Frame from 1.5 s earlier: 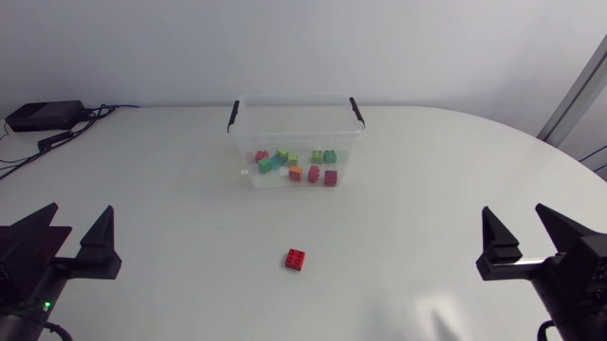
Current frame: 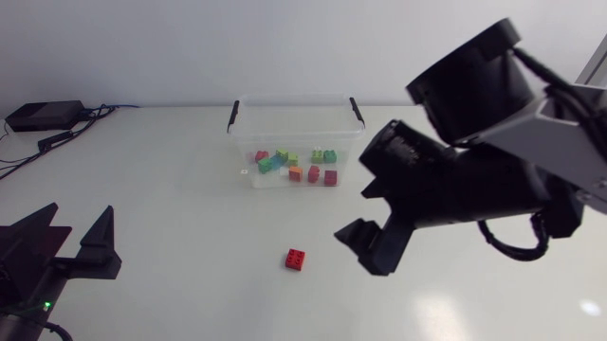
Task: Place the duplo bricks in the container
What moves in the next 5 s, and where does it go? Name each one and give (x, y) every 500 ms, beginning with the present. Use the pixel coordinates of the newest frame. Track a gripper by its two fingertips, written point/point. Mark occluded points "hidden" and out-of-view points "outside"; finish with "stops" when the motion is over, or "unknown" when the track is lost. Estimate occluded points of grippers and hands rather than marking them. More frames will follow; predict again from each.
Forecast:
red duplo brick: (295, 260) (295, 260) (295, 260) (295, 260) (296, 259) (295, 246) (295, 229) (301, 186) (318, 102) hidden (327, 161)
robot's right gripper: (337, 245)/(366, 200) (307, 295)/(322, 246) (287, 285)/(300, 243) (288, 286)/(300, 248) (293, 284)/(304, 253) (300, 272)/(307, 256) (301, 271)/(306, 258) (306, 167)/(316, 156) (316, 120)/(327, 110) (319, 111)/(344, 94) (343, 75)/(385, 55)

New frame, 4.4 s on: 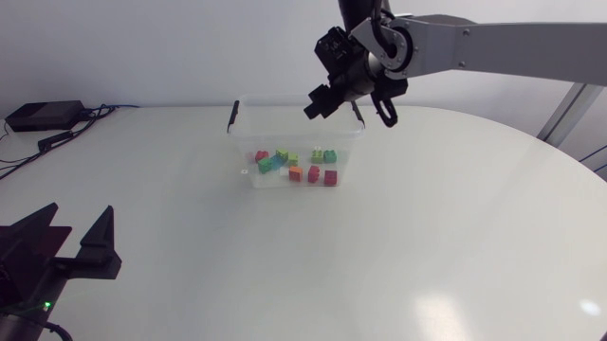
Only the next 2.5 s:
robot's right gripper: (318, 108)/(337, 94) (328, 97)/(364, 77) (451, 30)/(517, 11) (590, 66)/outside outside (576, 170)/outside

